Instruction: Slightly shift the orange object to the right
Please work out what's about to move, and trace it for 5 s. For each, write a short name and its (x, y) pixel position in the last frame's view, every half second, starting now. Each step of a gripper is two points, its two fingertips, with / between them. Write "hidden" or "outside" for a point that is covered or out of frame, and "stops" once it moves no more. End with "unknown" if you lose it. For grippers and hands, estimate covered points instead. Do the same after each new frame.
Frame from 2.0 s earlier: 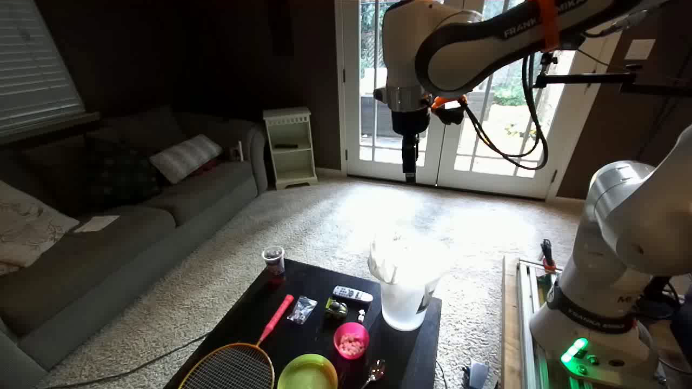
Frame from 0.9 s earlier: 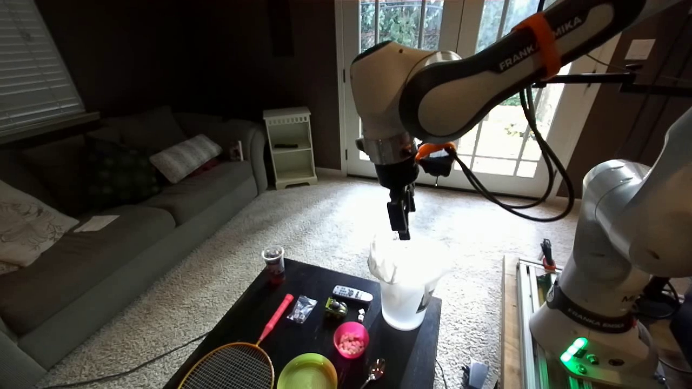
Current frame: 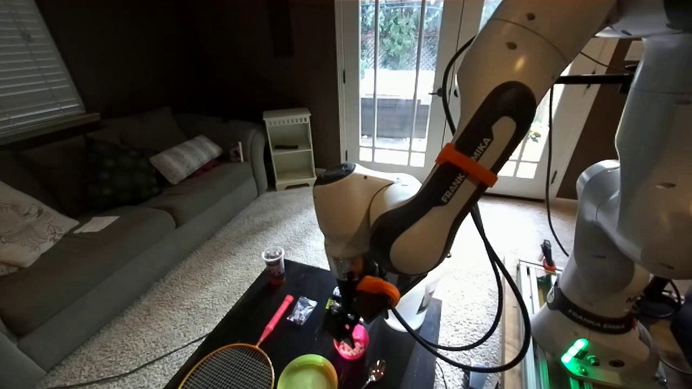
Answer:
robot gripper: (349, 348)/(348, 326) (358, 362)/(372, 343) (367, 377)/(395, 361) outside outside outside outside outside outside outside outside

